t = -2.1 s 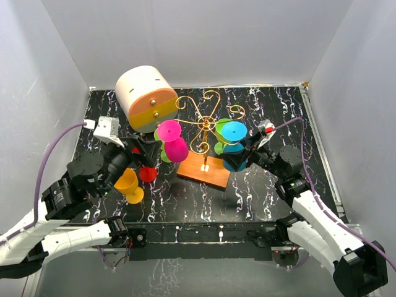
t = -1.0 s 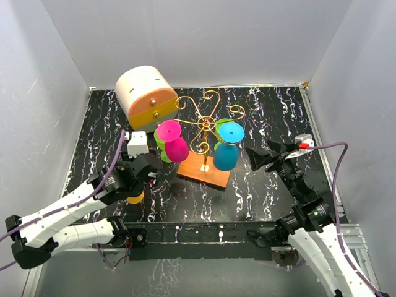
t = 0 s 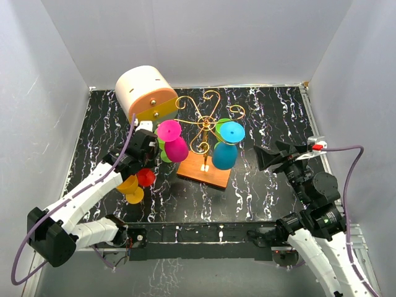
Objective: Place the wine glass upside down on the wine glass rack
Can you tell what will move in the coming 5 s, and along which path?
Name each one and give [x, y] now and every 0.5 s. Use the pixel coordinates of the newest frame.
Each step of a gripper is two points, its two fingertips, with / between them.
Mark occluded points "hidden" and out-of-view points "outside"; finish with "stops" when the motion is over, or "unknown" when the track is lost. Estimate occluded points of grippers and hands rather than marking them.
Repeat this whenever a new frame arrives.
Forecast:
red wine glass: [140, 161] [129, 143] [100, 106] [153, 77] [180, 72] [199, 59] [194, 56] [191, 59] [190, 64] [192, 72] [199, 80]
robot's left gripper: [148, 159]/[150, 159] [137, 139]/[138, 139] [96, 101]/[97, 100] [144, 71]/[144, 71] [166, 68]/[166, 68] [181, 53]/[182, 52] [173, 52]/[173, 52] [171, 56]/[171, 56] [170, 61]/[170, 61] [170, 72]/[170, 73] [150, 95]/[159, 95]
robot's right gripper: [255, 145]/[275, 141] [262, 138]/[281, 136] [266, 126]/[279, 125] [250, 123]/[255, 117] [251, 97]/[249, 96] [226, 84]/[223, 85] [209, 66]/[207, 70] [213, 55]/[210, 59] [212, 53]/[209, 59] [209, 59]/[209, 60] [220, 59]/[221, 60]

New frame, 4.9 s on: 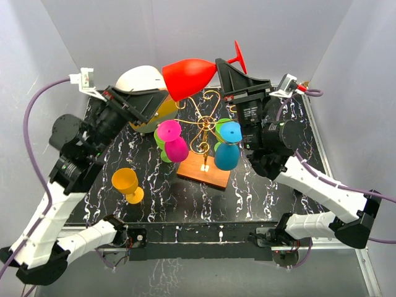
red wine glass: [200, 75] [190, 112] [197, 150] [208, 165] [211, 168] [209, 165] [207, 166] [210, 163] [213, 160] [213, 159] [208, 152]
robot's left gripper: [158, 89]/[165, 89] [131, 100]/[146, 104] [155, 104]/[166, 109] [167, 119]/[171, 114] [185, 138]/[187, 128] [197, 143]/[197, 136] [197, 147]/[198, 141] [204, 150]/[204, 149] [208, 148]/[208, 148] [211, 146]/[211, 145] [208, 141]/[209, 141]
robot's right gripper: [219, 59]/[219, 59] [200, 91]/[201, 89] [194, 138]/[195, 135] [207, 161]/[207, 157] [203, 161]/[204, 158] [205, 157]/[206, 154] [201, 158]/[202, 155] [201, 156]/[202, 153] [214, 168]/[221, 150] [236, 168]/[245, 148] [236, 166]/[246, 146]

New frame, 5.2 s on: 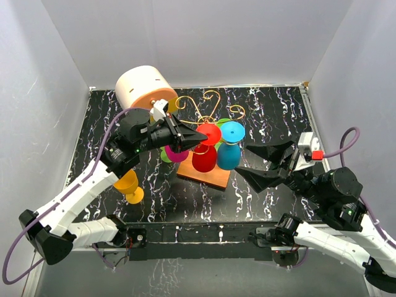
red wine glass: [206, 149] [196, 147] [196, 150] [198, 152] [200, 154] [201, 152] [196, 156] [193, 161] [196, 157] [200, 158] [204, 159]
robot's left gripper: [207, 138]/[207, 137] [198, 137]/[198, 136] [197, 141]/[197, 140] [193, 144]/[193, 144] [198, 149]/[198, 148] [204, 144]/[205, 142] [200, 142]/[205, 137] [195, 142]/[201, 138] [199, 140]/[202, 139] [198, 134]/[203, 133] [186, 126]/[197, 124]
robot's right gripper: [235, 165]/[245, 146] [233, 162]/[243, 144] [246, 140]/[256, 134] [253, 137]/[264, 133] [252, 137]/[264, 133] [257, 138]/[268, 133] [256, 139]/[268, 135] [257, 139]/[268, 135] stops

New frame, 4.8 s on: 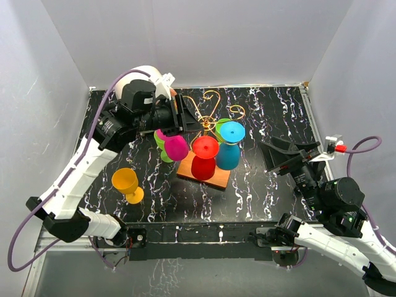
yellow wine glass: [127, 185] [127, 185] [127, 185] [127, 185] [126, 183] [108, 146] [84, 98] [118, 74] [154, 69] [166, 72] [169, 73]
robot's left gripper: [195, 130]/[202, 128] [149, 126]/[166, 124] [117, 176]/[131, 173] [127, 176]/[135, 174] [133, 176]/[134, 175] [118, 143]/[118, 143] [82, 102]/[82, 102] [114, 76]/[114, 76] [142, 74]/[143, 74] [150, 78]/[150, 78] [150, 80]/[150, 80]
robot's right gripper: [259, 141]/[270, 137] [252, 141]/[263, 139] [249, 137]/[261, 135] [253, 136]/[264, 134] [251, 136]/[262, 134] [235, 129]/[246, 126] [196, 122]/[207, 117] [175, 104]/[180, 106] [185, 75]/[184, 82] [186, 67]/[182, 74] [191, 63]/[186, 69]

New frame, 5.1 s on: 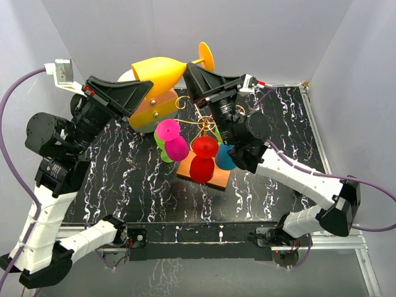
yellow wine glass: [170, 74] [171, 77] [168, 86] [163, 97] [156, 118] [179, 124] [178, 127] [183, 123] [177, 114] [167, 102] [159, 94]
robot's left gripper: [150, 80]/[151, 80] [153, 85]/[153, 85] [144, 93]/[149, 96] [111, 101]/[121, 107] [132, 94]/[138, 99] [156, 108]/[158, 103] [168, 107]/[167, 103] [174, 111]/[174, 110] [172, 96]/[172, 95] [166, 83]/[166, 82] [163, 83]/[163, 82]
robot's right gripper: [189, 63]/[185, 69] [188, 63]/[185, 66] [187, 64]/[187, 65] [173, 80]/[173, 79] [160, 103]/[160, 101] [179, 115]/[179, 112] [174, 117]/[175, 115] [176, 118]/[176, 116] [190, 128]/[201, 97] [214, 137]/[228, 110] [218, 145]/[231, 120]

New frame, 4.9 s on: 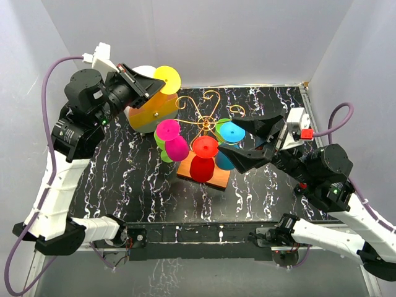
yellow wine glass: [158, 93] [162, 107] [174, 116] [184, 116] [189, 112] [187, 107] [179, 107] [175, 111] [174, 115] [176, 118] [178, 119]
robot's left gripper: [163, 82]/[163, 82] [166, 96]/[166, 96] [175, 105]/[175, 104] [182, 102]/[182, 102] [186, 98]/[186, 97] [186, 94]/[186, 93] [177, 93]/[177, 92] [174, 100]/[174, 99] [174, 104]/[174, 103] [165, 106]/[168, 102] [145, 111]/[154, 105]
robot's right gripper: [218, 144]/[231, 119] [218, 146]/[231, 123] [220, 146]/[233, 124] [223, 144]/[237, 123] [229, 143]/[243, 123] [228, 145]/[242, 125] [228, 145]/[242, 125] [228, 145]/[242, 125] [228, 145]/[242, 125] [228, 144]/[241, 125] [234, 128]/[253, 121]

